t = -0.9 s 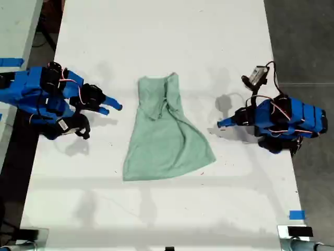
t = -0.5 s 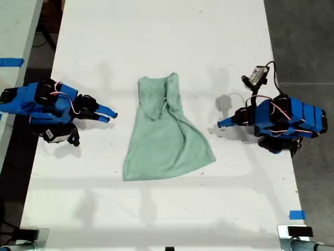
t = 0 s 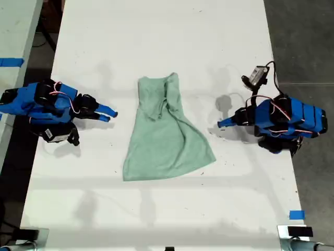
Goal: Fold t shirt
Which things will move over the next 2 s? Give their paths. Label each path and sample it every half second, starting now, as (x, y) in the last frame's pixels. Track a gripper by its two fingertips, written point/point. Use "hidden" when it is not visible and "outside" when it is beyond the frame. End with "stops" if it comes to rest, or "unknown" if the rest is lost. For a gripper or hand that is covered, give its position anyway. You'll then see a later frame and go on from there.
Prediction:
robot's right gripper: (226, 124)/(222, 124) (227, 126)/(223, 126) (229, 130)/(224, 130) (231, 132)/(225, 131) (231, 133)/(223, 132)

